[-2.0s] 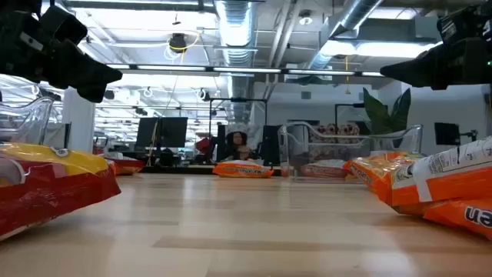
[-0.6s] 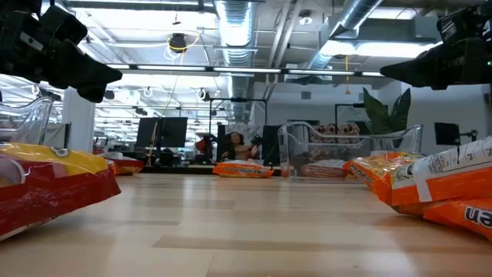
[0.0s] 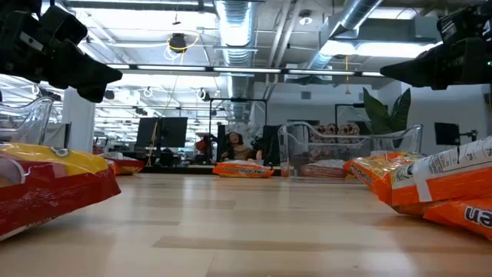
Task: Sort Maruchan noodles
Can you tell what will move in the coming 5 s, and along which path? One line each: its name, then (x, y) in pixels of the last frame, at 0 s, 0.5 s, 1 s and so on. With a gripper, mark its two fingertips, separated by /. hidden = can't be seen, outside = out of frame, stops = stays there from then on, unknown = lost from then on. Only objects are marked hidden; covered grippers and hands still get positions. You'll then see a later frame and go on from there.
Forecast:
orange Maruchan ramen packet: (394, 172) (394, 172) (394, 172) (394, 172) (394, 172) (394, 172) (394, 172) (394, 172) (394, 172) (393, 167) (389, 146)
robot's right gripper: (382, 71)/(380, 72) (382, 71)/(380, 72) (382, 71)/(380, 72) (382, 71)/(380, 72) (384, 58)/(382, 60) (385, 7)/(382, 14) (381, 28)/(367, 50) (423, 124)/(401, 132) (410, 171)/(386, 161) (399, 193)/(384, 178) (381, 152)/(381, 152)

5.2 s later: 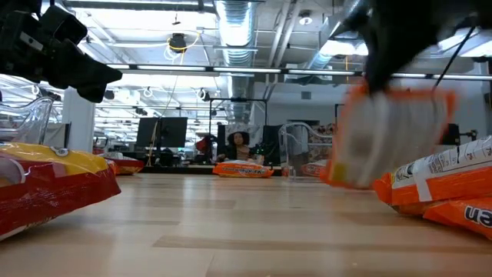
orange Maruchan ramen packet: (387, 137) (351, 53) (354, 96) (358, 139) (363, 157) (369, 169) stops
robot's left gripper: (118, 76)/(118, 76) (118, 76)/(118, 76) (118, 76)/(118, 76) (118, 76)/(118, 76) (118, 76)/(118, 76) (119, 76)/(119, 76) (126, 23)/(126, 23) (143, 108)/(151, 106) (120, 144)/(134, 149) (114, 160)/(128, 167) (121, 169)/(121, 169)
robot's right gripper: (361, 95)/(361, 95) (342, 18)/(342, 18) (357, 90)/(357, 90) (359, 106)/(358, 103) (357, 92)/(357, 84) (348, 26)/(345, 38) (327, 17)/(321, 32) (314, 33)/(313, 47) (313, 46)/(312, 58) (308, 51)/(308, 63) (308, 51)/(308, 63)

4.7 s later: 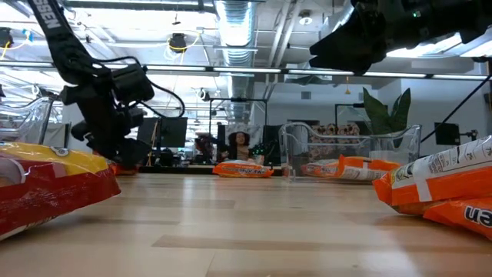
red Maruchan ramen packet: (115, 165) (122, 159) (130, 166) (130, 166) (128, 166) (126, 165) (129, 161) (158, 141) (153, 163) (150, 170) (151, 169)
robot's left gripper: (114, 165)/(124, 172) (134, 156)/(134, 156) (150, 126)/(150, 126) (148, 148)/(152, 154) (142, 153)/(145, 164) (129, 159)/(133, 168) (127, 172)/(127, 172) (156, 112)/(156, 112) (157, 58)/(157, 58) (158, 129)/(157, 130) (153, 148)/(160, 151)
robot's right gripper: (308, 51)/(308, 63) (308, 51)/(308, 63) (308, 51)/(308, 63) (307, 54)/(308, 66) (307, 55)/(308, 67) (307, 56)/(308, 67) (308, 57)/(309, 69) (308, 59)/(309, 70) (308, 58)/(309, 69) (308, 59)/(309, 69) (310, 64)/(310, 74)

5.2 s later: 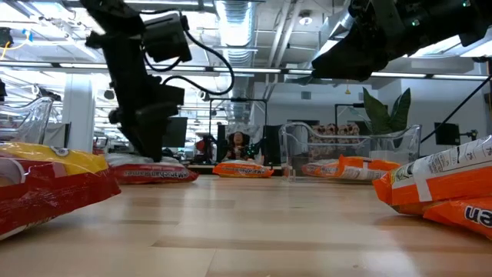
red Maruchan ramen packet: (151, 169) (161, 168) (154, 165) (153, 166) (152, 166) (152, 166) (170, 167) (173, 134) (127, 75) (58, 23) hidden
robot's left gripper: (149, 160)/(157, 163) (147, 178)/(151, 179) (175, 120)/(175, 120) (158, 96)/(157, 96) (175, 131)/(162, 136) (167, 155)/(155, 157) (166, 172)/(162, 176) (180, 143)/(180, 143) (147, 71)/(147, 71) outside outside

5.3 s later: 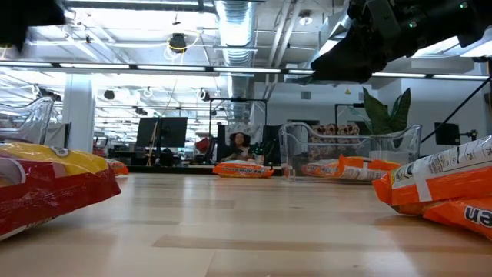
orange Maruchan ramen packet: (98, 168) (98, 168) (98, 168) (120, 169) (175, 171) (206, 174) (208, 175) (208, 175) (220, 154) (240, 121) (260, 87)
robot's left gripper: (24, 55)/outside (132, 117)/(128, 118) (100, 142)/(106, 144) (96, 167)/(104, 169) (172, 186)/(180, 182) (223, 164)/(227, 152) (214, 48)/(213, 34) (185, 35)/(182, 23) (184, 38)/(180, 26) (182, 31)/(179, 19) (179, 33)/(176, 21)
robot's right gripper: (309, 66)/(310, 76) (310, 68)/(311, 78) (309, 73)/(311, 82) (309, 74)/(311, 83) (309, 74)/(311, 83) (309, 73)/(311, 83) (285, 78)/(284, 91) (236, 158)/(233, 149) (235, 184)/(226, 168) (240, 181)/(240, 180) (260, 81)/(260, 81)

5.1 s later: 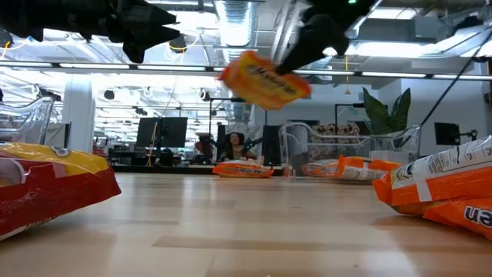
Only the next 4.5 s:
orange Maruchan ramen packet: (264, 80) (318, 111) (325, 139) (327, 146) (322, 150) (312, 150) stops
robot's left gripper: (179, 33)/(176, 21) (179, 34)/(177, 22) (179, 34)/(177, 23) (179, 38)/(176, 27) (179, 39)/(177, 28) (179, 40)/(177, 30) (179, 42)/(177, 32) stops
robot's right gripper: (278, 73)/(278, 73) (335, 105)/(335, 105) (324, 100)/(327, 98) (327, 91)/(328, 93) (330, 130)/(330, 130) (306, 103)/(307, 103) (319, 114)/(325, 115) (320, 148)/(336, 150) (323, 157)/(339, 156) (319, 145)/(336, 148)

